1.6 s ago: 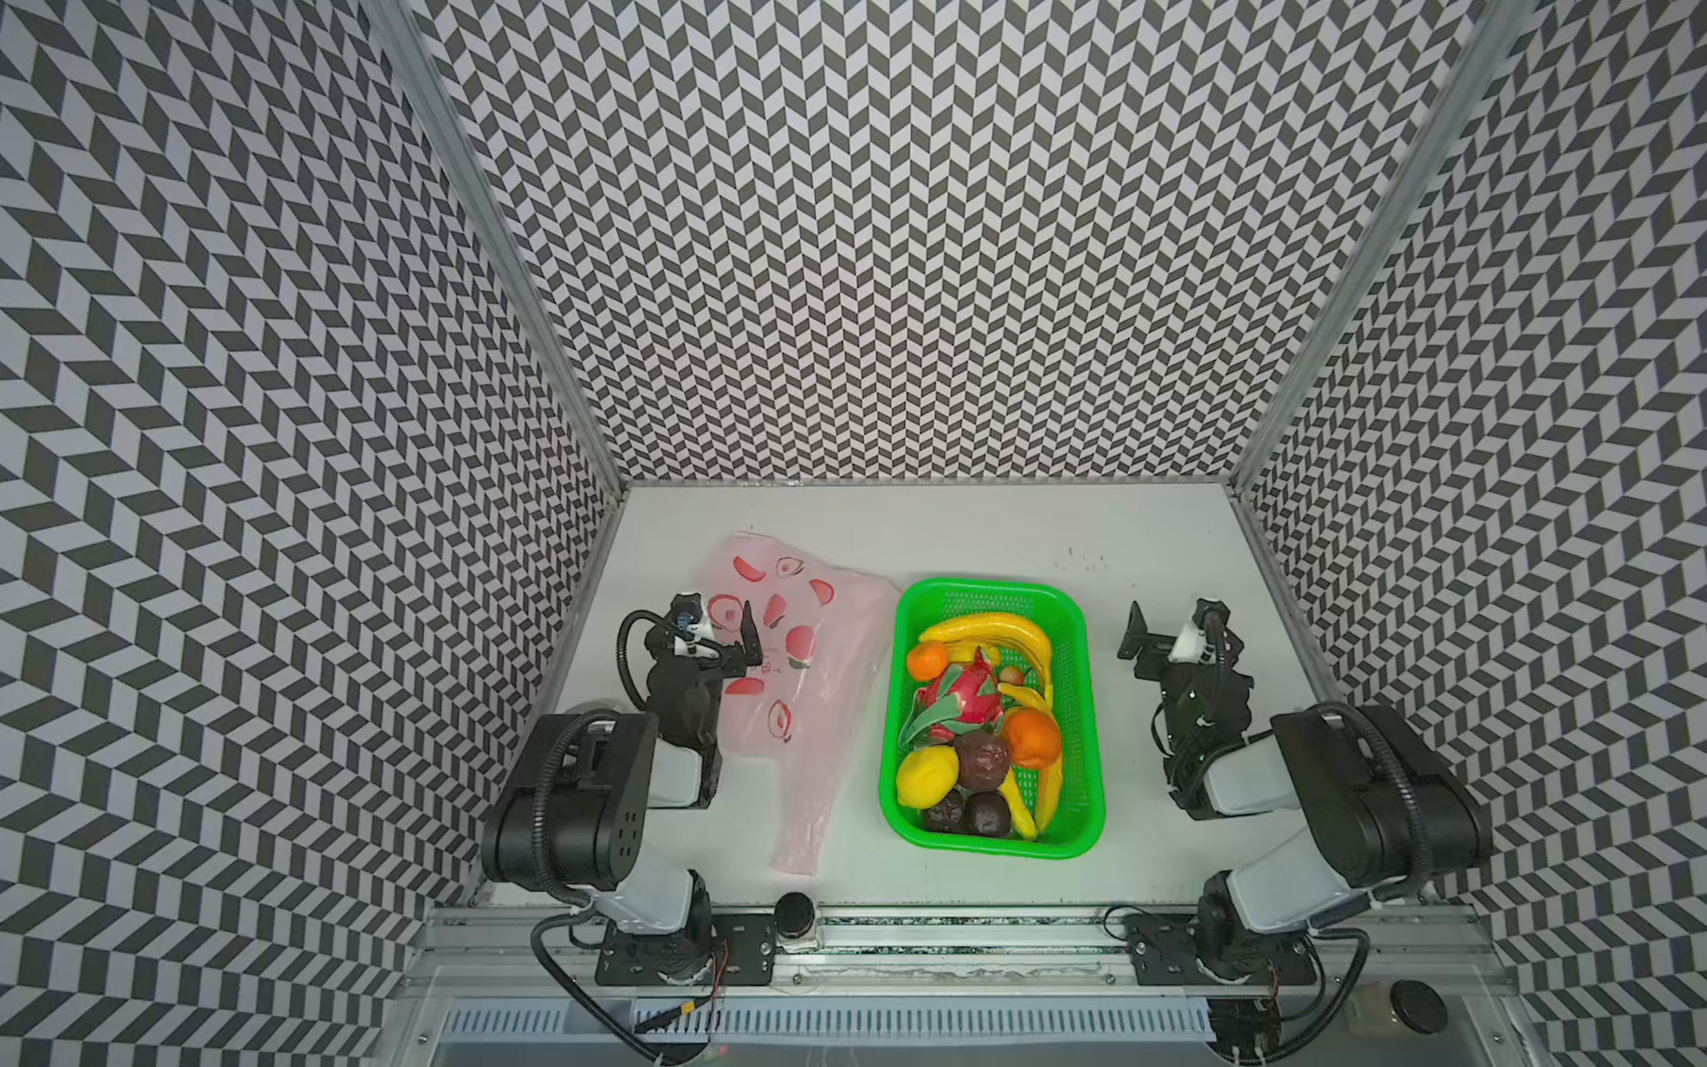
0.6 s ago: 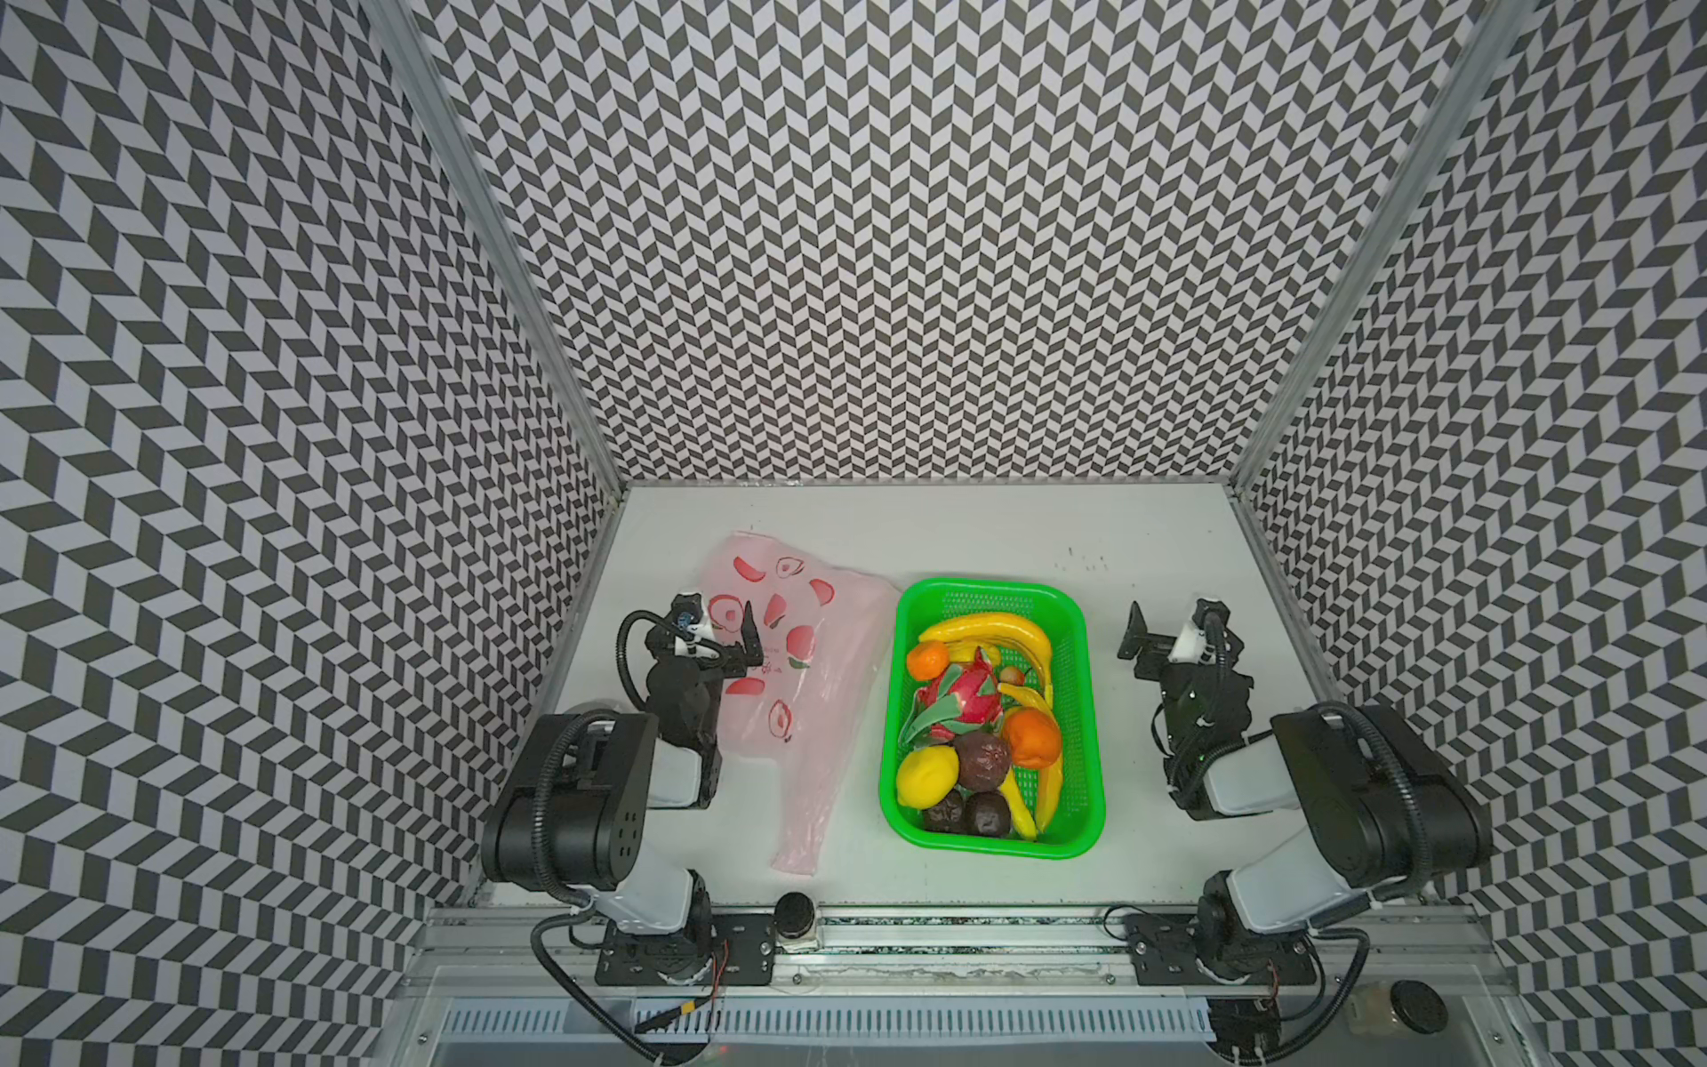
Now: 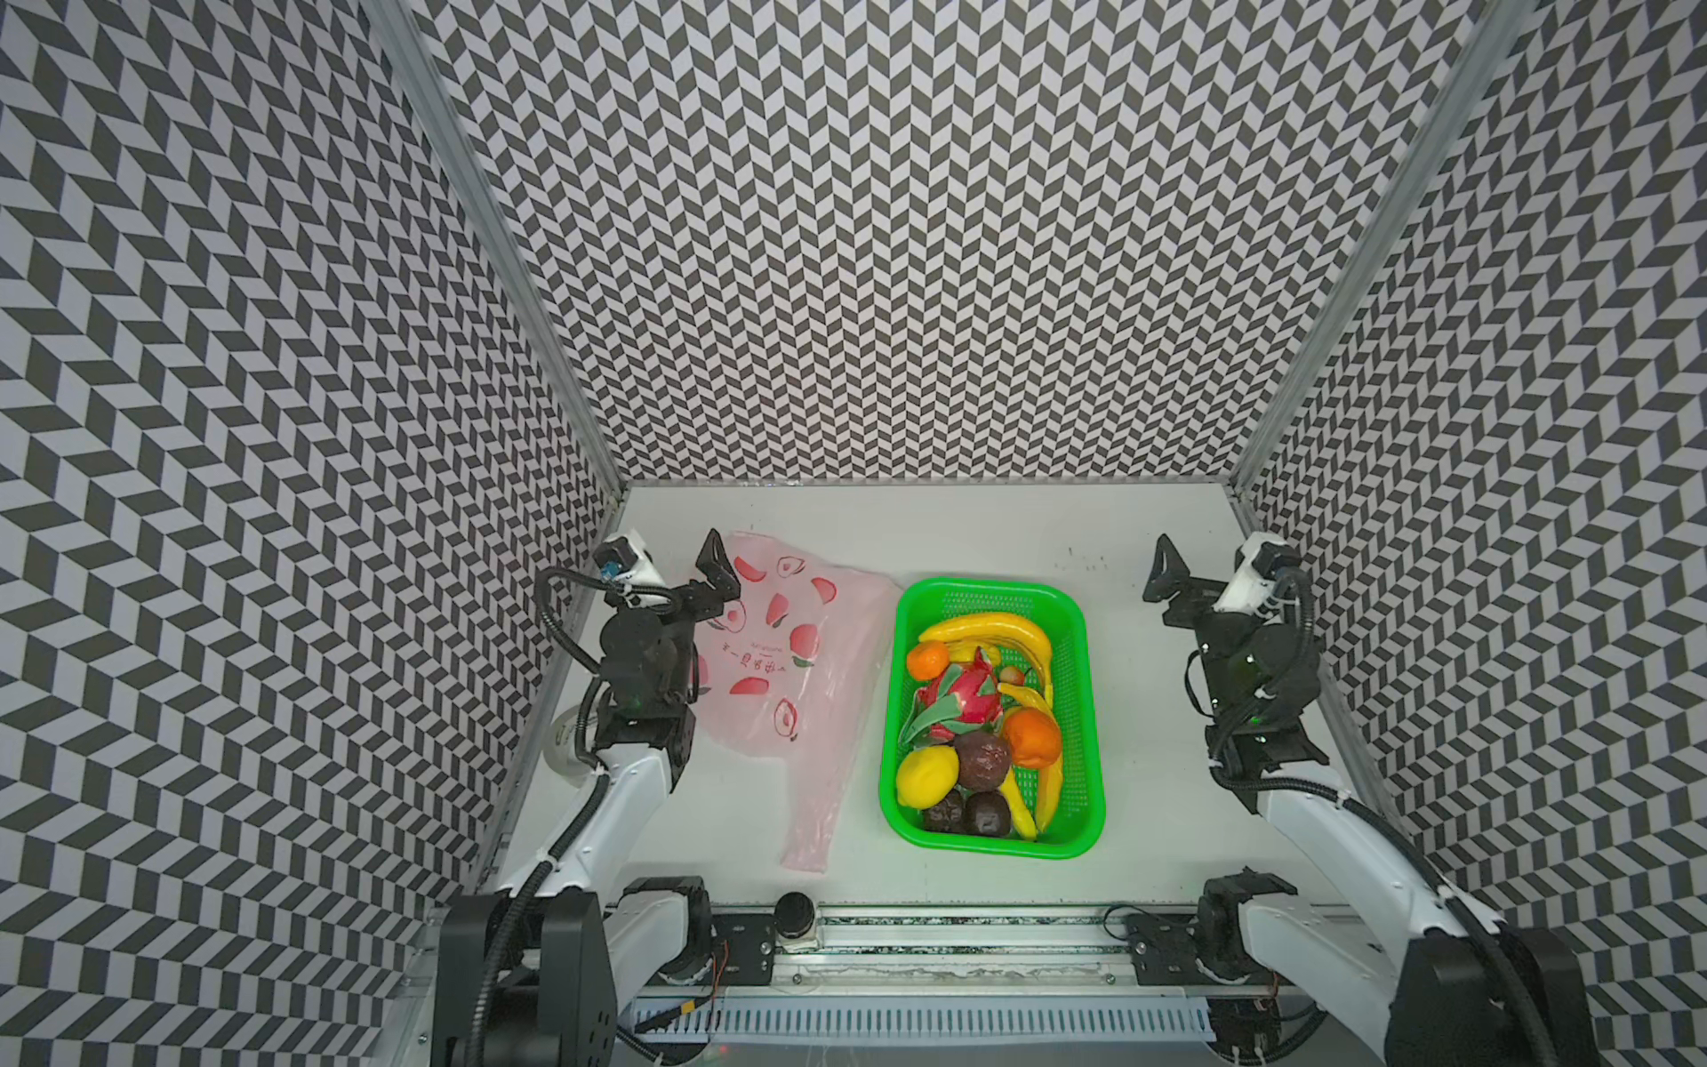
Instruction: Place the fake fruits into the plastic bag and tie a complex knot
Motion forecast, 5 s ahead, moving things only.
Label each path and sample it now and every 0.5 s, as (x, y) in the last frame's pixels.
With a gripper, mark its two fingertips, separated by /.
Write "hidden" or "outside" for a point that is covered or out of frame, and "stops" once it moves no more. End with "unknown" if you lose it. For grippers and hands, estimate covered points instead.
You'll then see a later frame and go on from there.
green fruit basket: (992, 715) (992, 715) (992, 715) (992, 715) (992, 715) (997, 713) (1021, 672) (1046, 619) (1047, 606) (1008, 617) (995, 622)
large fake orange: (1029, 739) (1029, 739) (1029, 739) (1030, 739) (1032, 741) (1034, 737) (1058, 696) (1083, 641) (1082, 625) (1047, 633) (1032, 635)
wrinkled dark purple fruit: (982, 760) (982, 760) (982, 760) (982, 760) (982, 760) (984, 758) (1014, 717) (1043, 660) (1042, 646) (1007, 655) (992, 659)
robot's left gripper: (648, 553)/(713, 533) (686, 622)/(728, 579) (723, 699)/(760, 653) (749, 692)/(786, 650) (747, 697)/(785, 654) (746, 696)/(784, 654) (743, 702)/(781, 660) (754, 710)/(791, 666) (757, 712)/(793, 667) (756, 715)/(793, 670) (738, 661)/(778, 616)
robot's right gripper: (1163, 537)/(1234, 549) (1084, 577)/(1145, 579) (1044, 646)/(1104, 647) (1055, 631)/(1111, 637) (1065, 623)/(1121, 630) (1062, 607)/(1115, 615) (1061, 571)/(1112, 581) (1079, 518)/(1127, 532) (1070, 499)/(1109, 518) (1033, 516)/(1067, 538) (1079, 490)/(1121, 509)

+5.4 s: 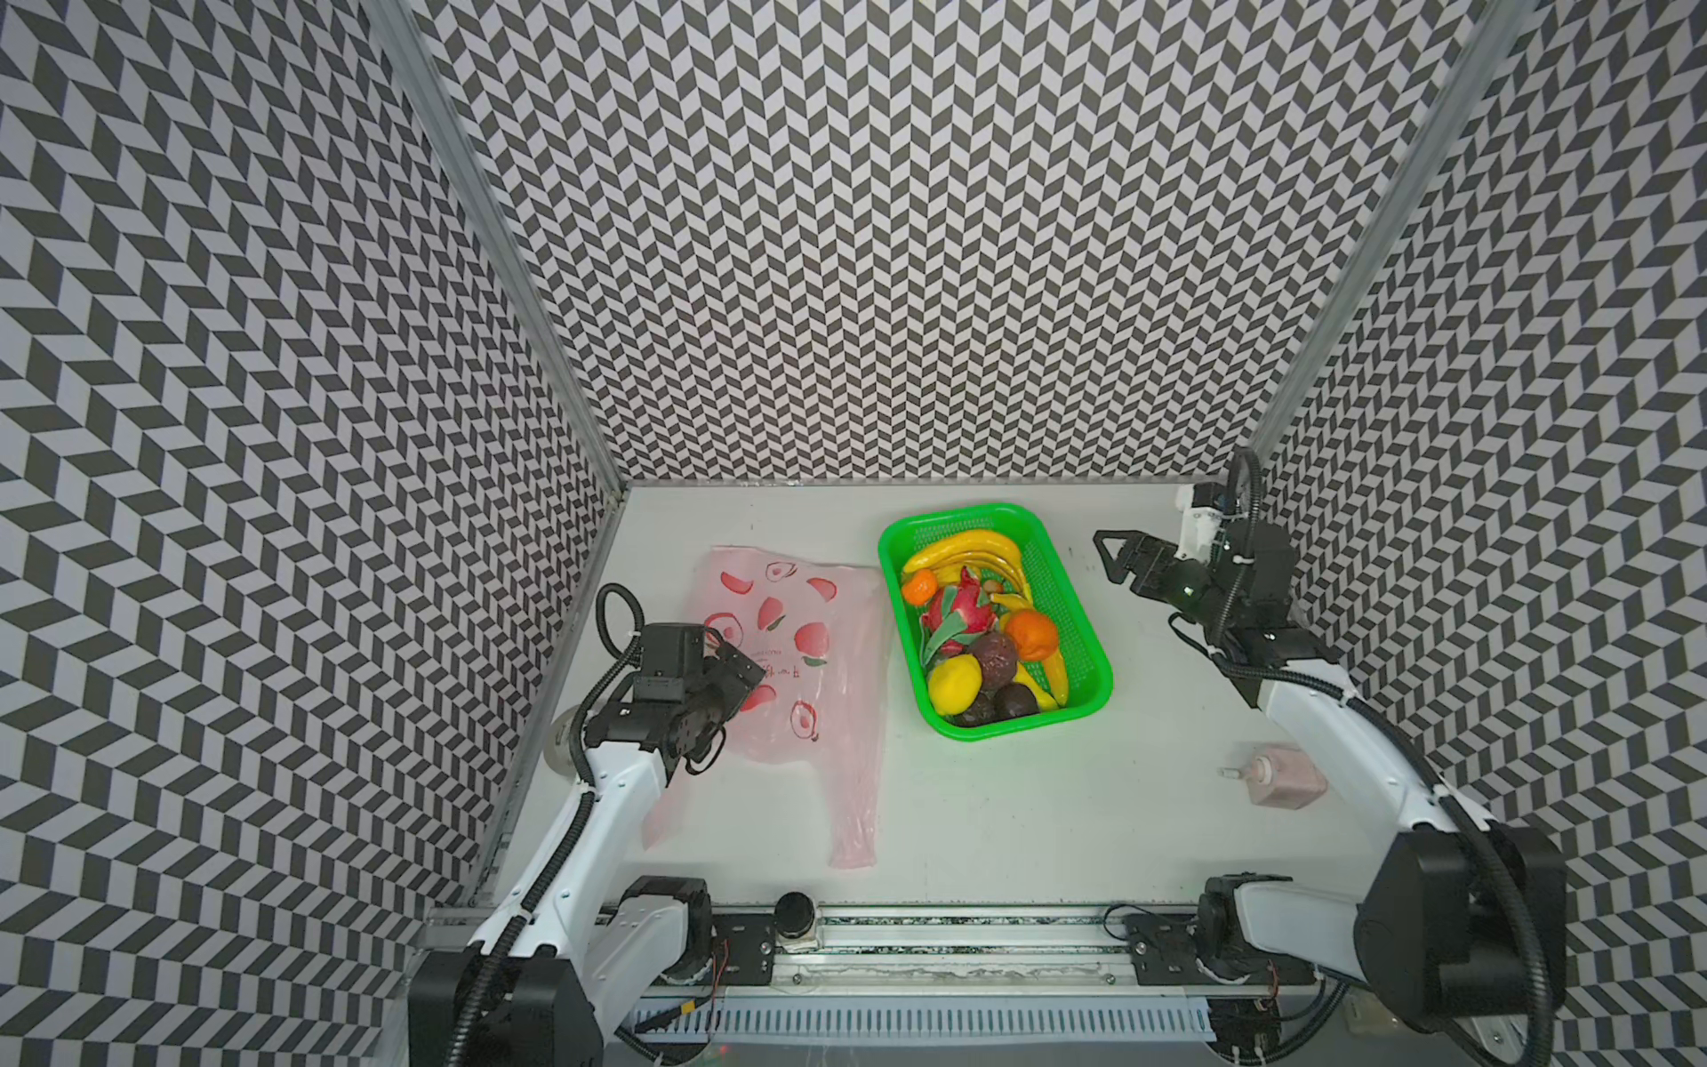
pink plastic bag: (789, 675) (789, 675) (789, 673) (787, 664) (779, 646) (773, 646) (773, 646) (773, 646) (792, 646) (824, 683) (832, 691)
robot's left gripper: (711, 721)/(751, 666) (721, 759)/(744, 721) (731, 723)/(733, 721) (723, 677)/(724, 676) (732, 619)/(732, 618) (738, 609)/(738, 607) (738, 605)/(738, 604) (744, 605)/(745, 603) (703, 584)/(745, 553) (728, 552)/(784, 583) (822, 614)/(868, 661)
robot's right gripper: (1095, 535)/(1137, 548) (1095, 534)/(1138, 544) (1093, 540)/(1136, 549) (1046, 562)/(1088, 554) (918, 697)/(951, 627) (811, 701)/(851, 639) (787, 695)/(826, 644) (794, 652)/(805, 641) (832, 613)/(834, 611) (860, 595)/(862, 593) (867, 595)/(868, 593)

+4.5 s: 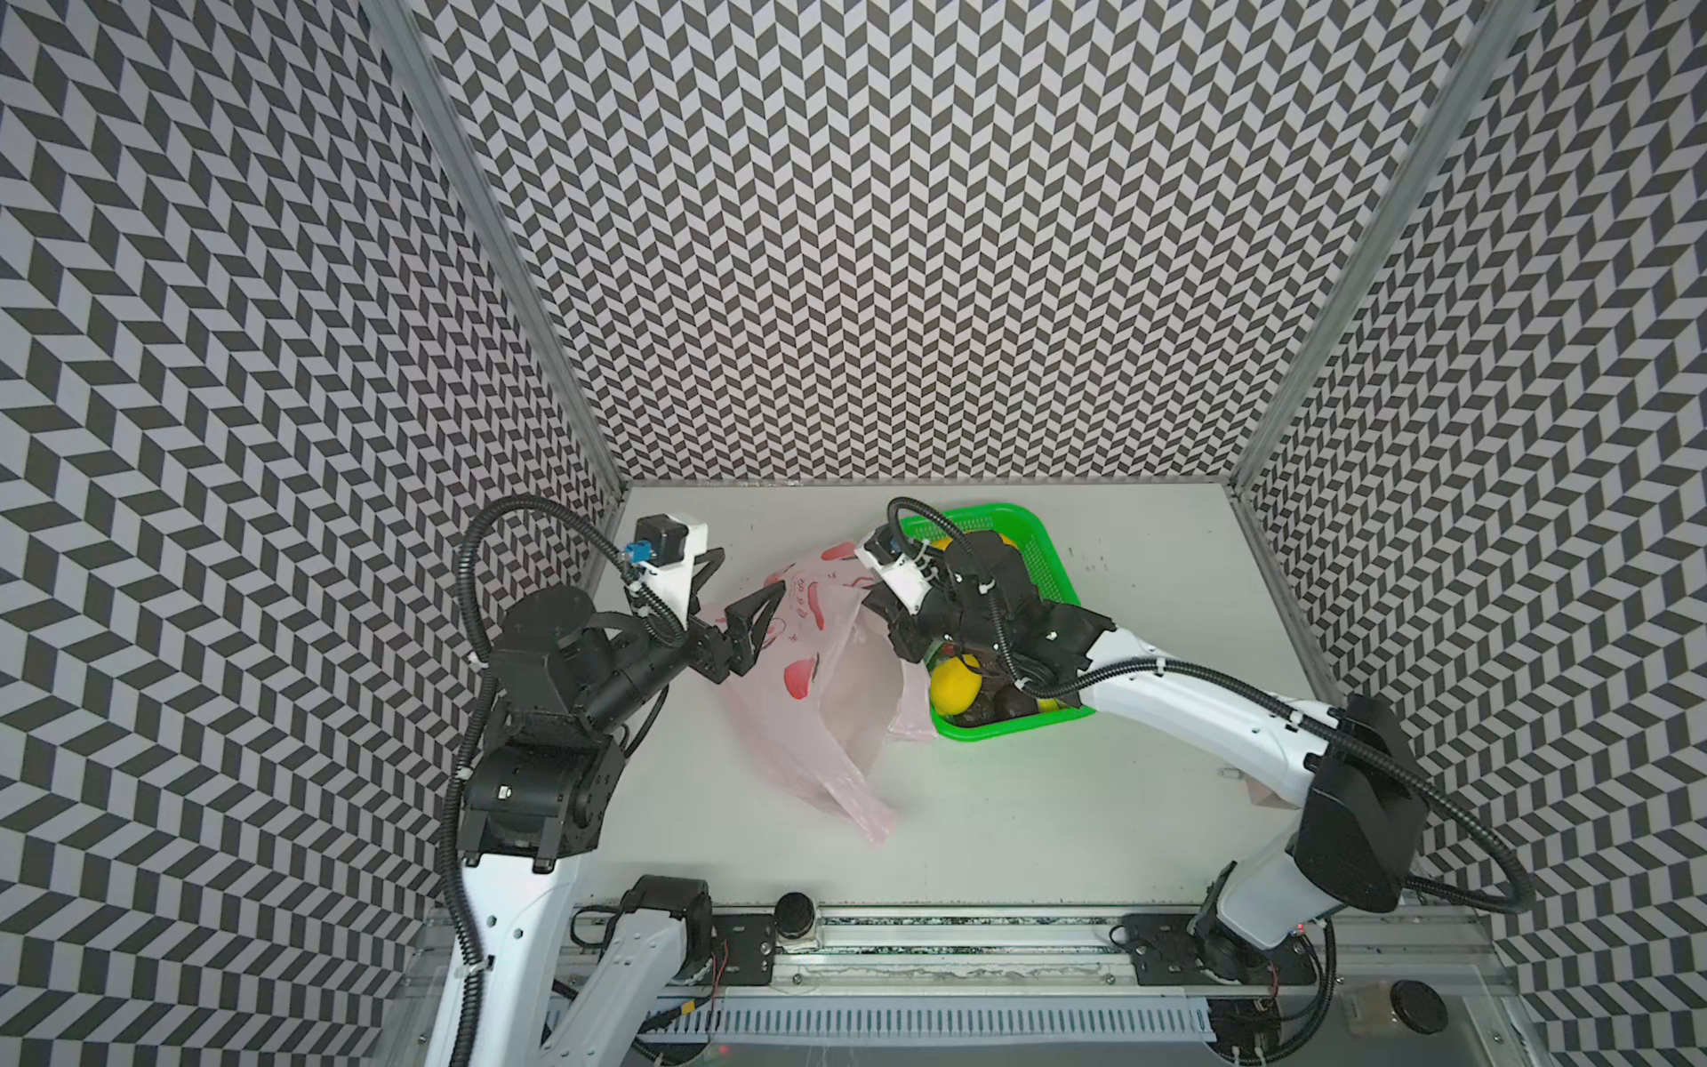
robot's left gripper: (728, 552)/(784, 583) (822, 614)/(868, 661) (841, 621)/(897, 656) (844, 622)/(850, 625) (835, 594)/(837, 594) (832, 593)/(833, 593) (838, 596)/(840, 597) (814, 597)/(816, 598) (796, 607)/(798, 608) stops
robot's right gripper: (860, 595)/(862, 593) (867, 595)/(868, 593) (866, 595)/(867, 593) (862, 610)/(866, 602) (900, 627)/(940, 567) (955, 774)/(977, 696) (904, 778)/(926, 694) (899, 653)/(900, 650) (952, 551)/(954, 549) (912, 548)/(913, 546) (927, 557)/(944, 534)

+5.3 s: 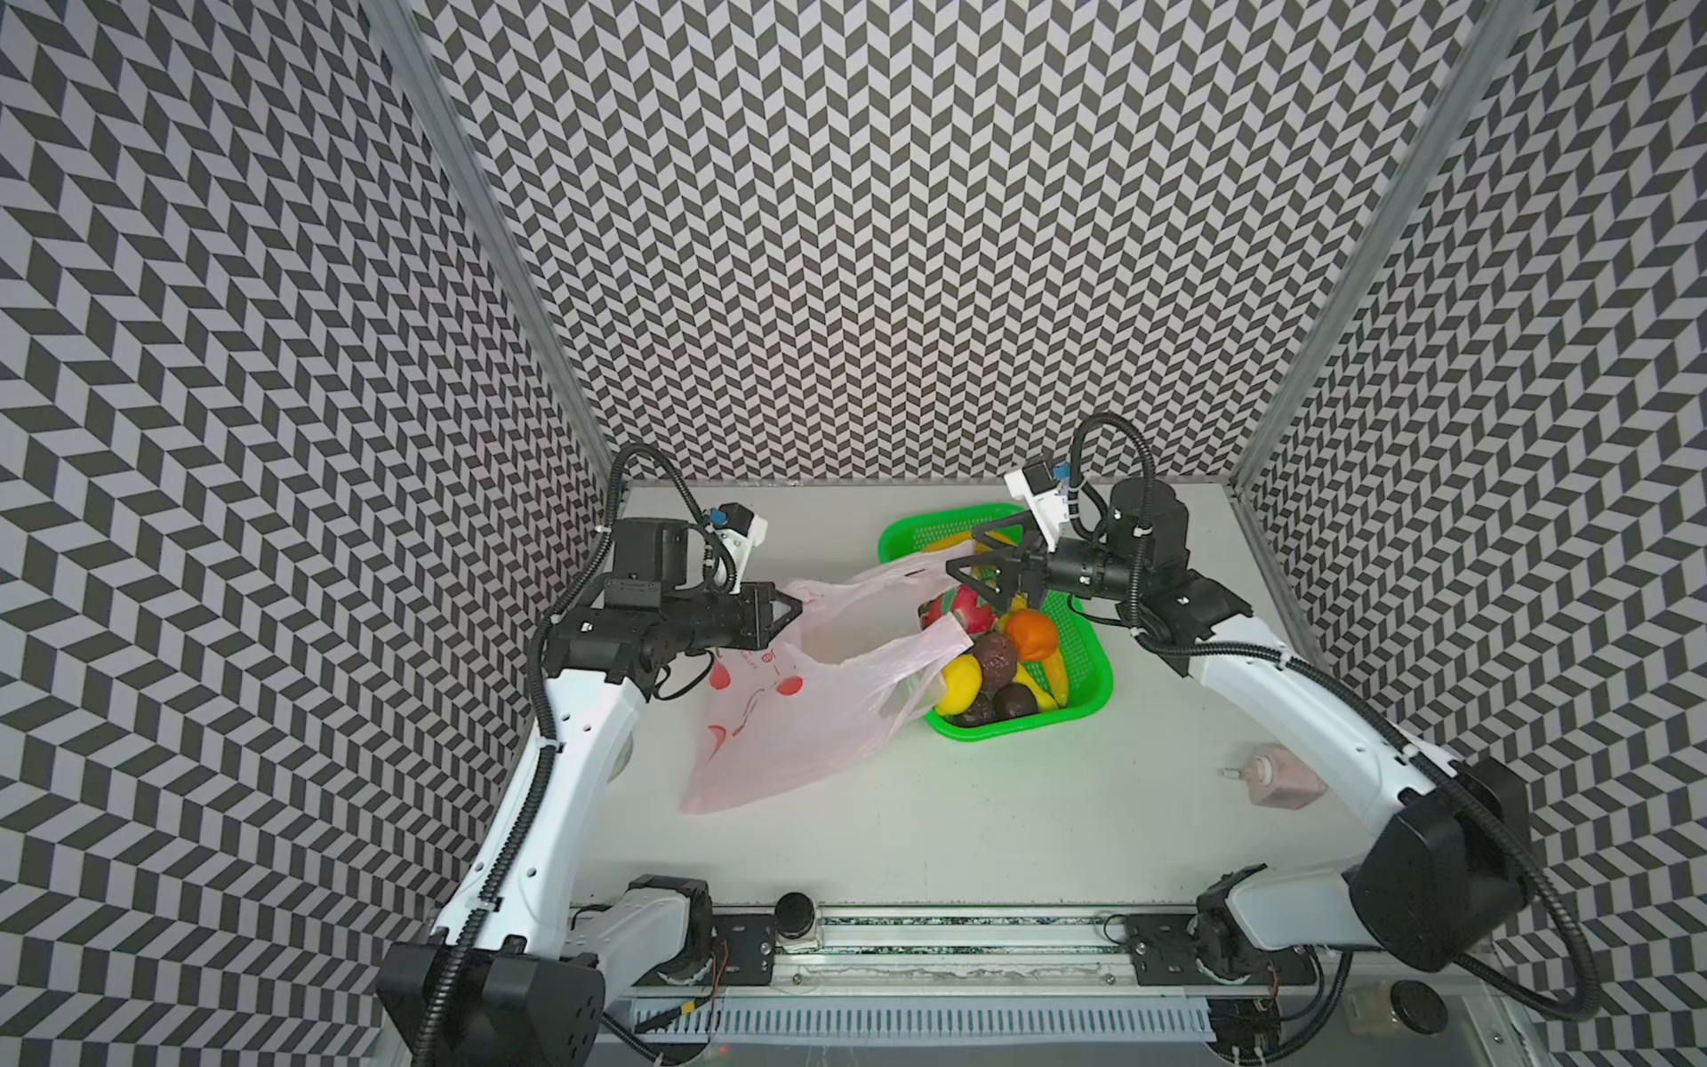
large fake orange: (1032, 635) (1032, 635) (1032, 635) (1032, 635) (1032, 635) (1032, 627) (1034, 623) (1044, 606) (1021, 641) (971, 717) (924, 731)
robot's right gripper: (948, 564)/(972, 533) (1010, 552)/(1051, 540) (1023, 609)/(1076, 607) (1015, 631)/(1068, 633) (1005, 629)/(1056, 631) (1006, 621)/(1052, 623) (1005, 616)/(1045, 617) (1020, 595)/(1057, 596) (1031, 623)/(1058, 620) (970, 740)/(986, 725) (910, 742)/(924, 723)

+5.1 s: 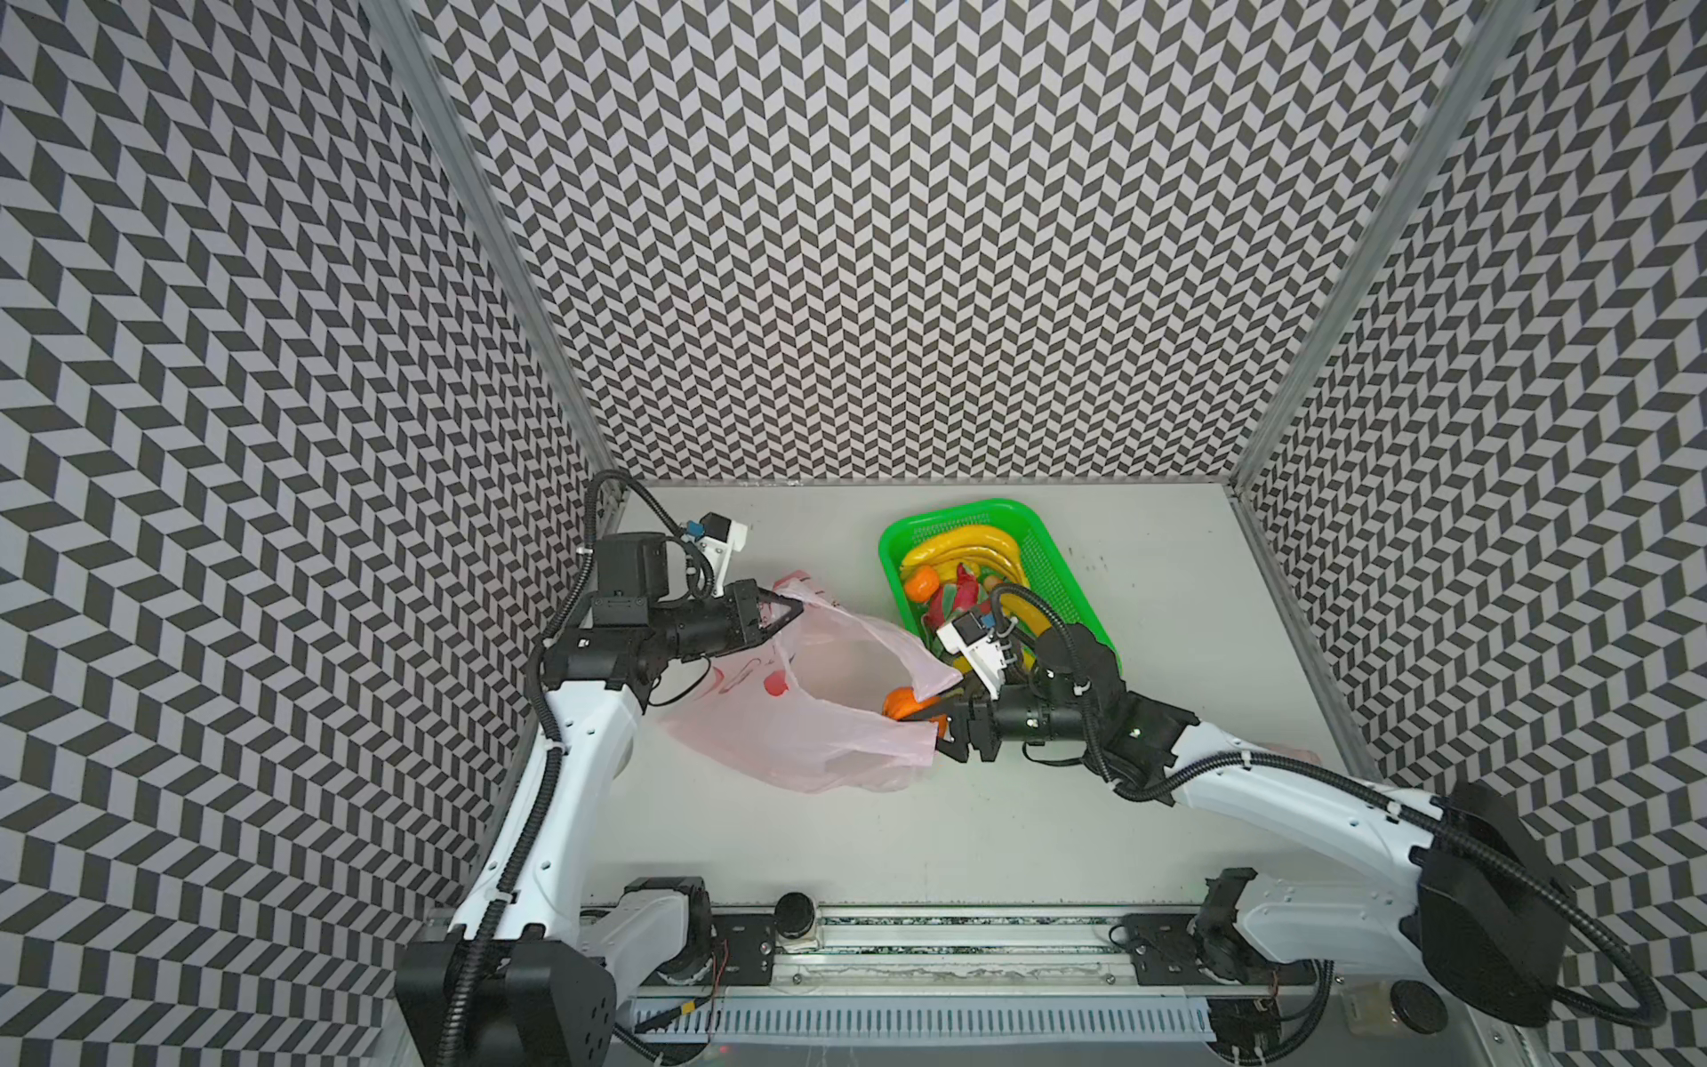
pink plastic bag: (811, 694) (824, 686) (846, 683) stops
large fake orange: (915, 715) (886, 640) (890, 640) hidden hidden hidden hidden hidden hidden hidden hidden
robot's right gripper: (900, 725)/(914, 706) (873, 639)/(892, 622) (870, 642)/(897, 625) (874, 642)/(911, 621) (884, 636)/(922, 614) (931, 659)/(970, 630) (997, 644)/(1041, 622) (993, 641)/(1043, 635) (987, 657)/(1031, 656) (980, 652)/(1026, 649) (986, 652)/(1020, 648)

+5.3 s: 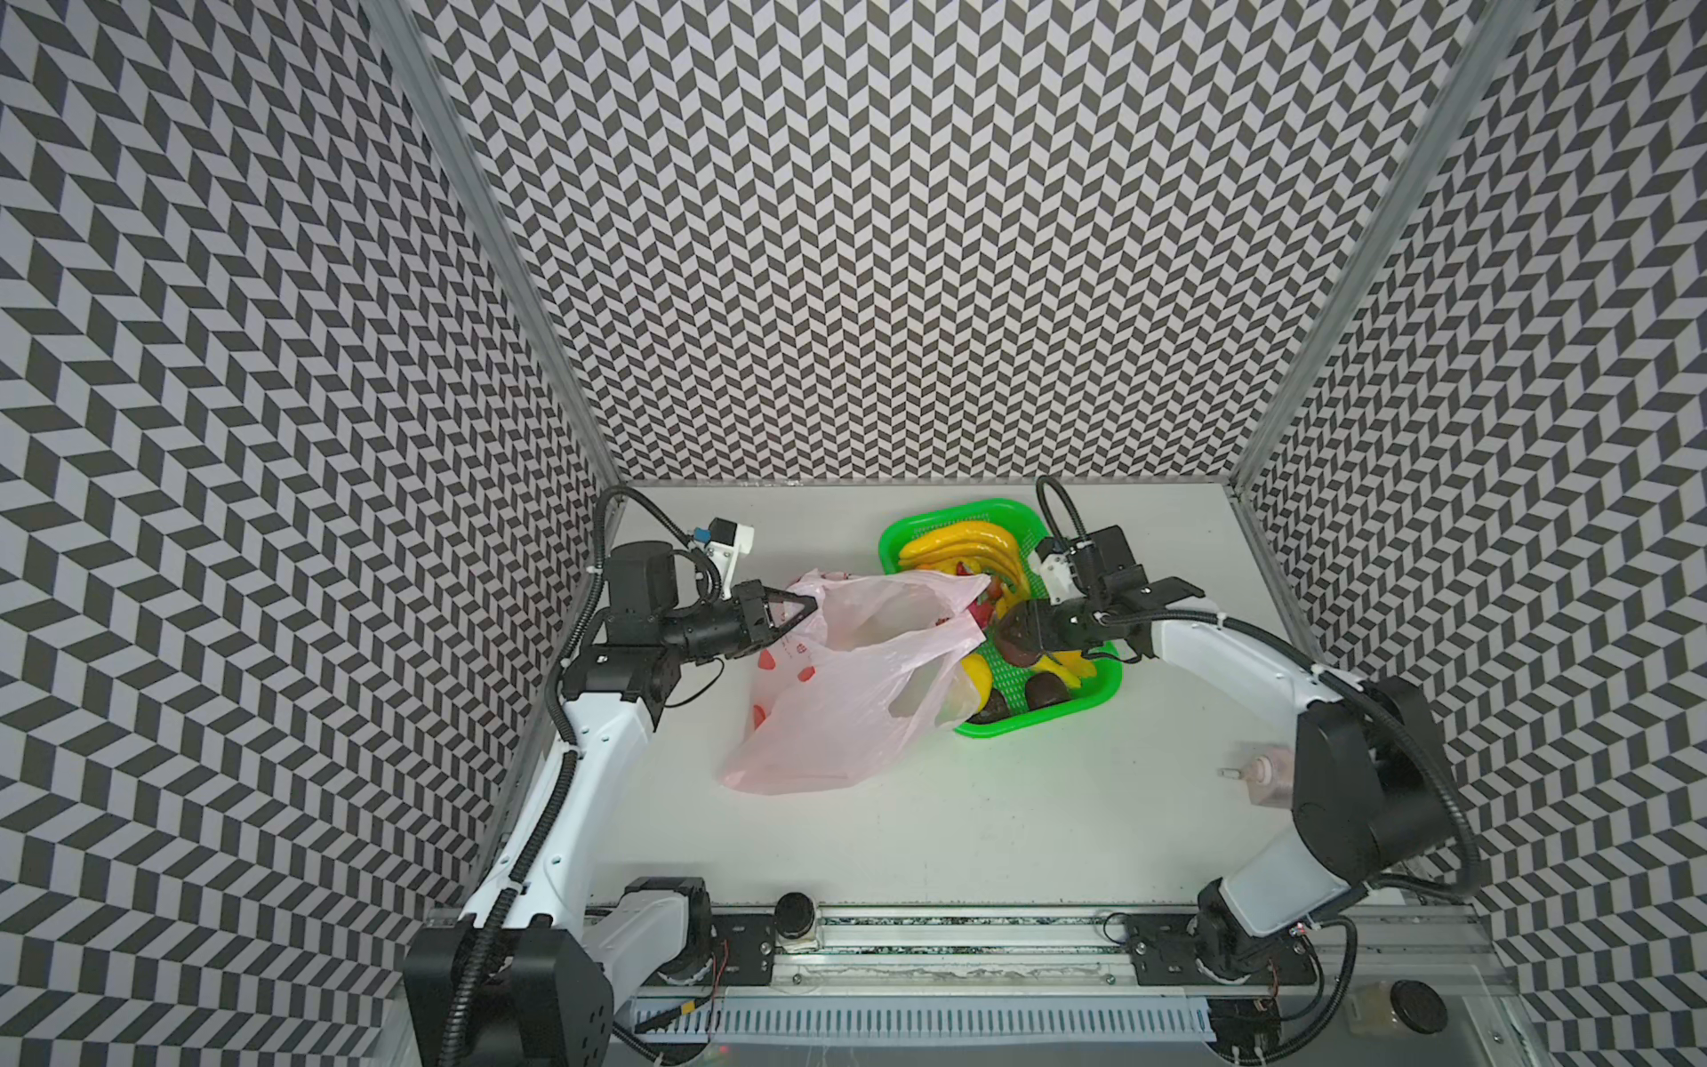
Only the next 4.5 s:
wrinkled dark purple fruit: (1019, 638) (1034, 632) (1026, 642) (985, 655) (926, 654) hidden hidden hidden hidden hidden
robot's right gripper: (1005, 632)/(1039, 629) (1022, 629)/(1051, 630) (1023, 642)/(1045, 642) (967, 660)/(981, 652) (910, 662)/(925, 651) (884, 663)/(909, 653) (885, 664)/(916, 650) (889, 666)/(921, 652) (914, 665)/(952, 646) (967, 660)/(1013, 638)

